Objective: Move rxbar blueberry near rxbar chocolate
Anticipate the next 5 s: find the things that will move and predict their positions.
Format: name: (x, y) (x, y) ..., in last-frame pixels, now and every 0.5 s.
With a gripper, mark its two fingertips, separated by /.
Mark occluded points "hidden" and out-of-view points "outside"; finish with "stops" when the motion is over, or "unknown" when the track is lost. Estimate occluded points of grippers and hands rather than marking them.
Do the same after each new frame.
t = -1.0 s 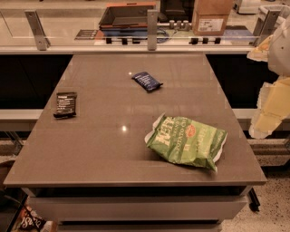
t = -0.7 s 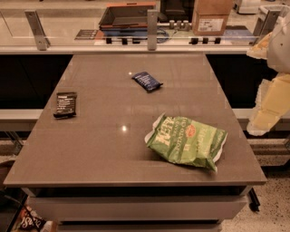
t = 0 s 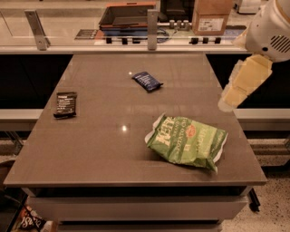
robot gripper with yellow fingers: (224, 108)/(234, 43) (201, 93)/(215, 37) (179, 77)/(196, 32) (172, 74)/(201, 37) (165, 71)/(205, 42) (157, 69)/(205, 46) (149, 70)/(195, 49) (141, 71)/(185, 52) (136, 75)/(179, 60) (132, 81)/(175, 65) (128, 87)/(170, 69)

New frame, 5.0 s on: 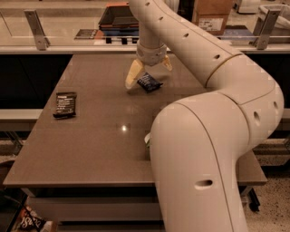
blue rxbar blueberry bar: (147, 82) (147, 82) (147, 82) (146, 82) (143, 83) (141, 84) (139, 83) (135, 86) (130, 89) (122, 95) (117, 98)
robot gripper with yellow fingers: (128, 87)/(170, 69) (128, 88)/(167, 72) (128, 90)/(165, 75) (129, 90)/(161, 77) (132, 88)/(155, 77) (134, 86)/(150, 76) (132, 85)/(148, 76) (133, 82)/(142, 77) (130, 83)/(136, 79) (122, 87)/(128, 84) (118, 90)/(123, 87)

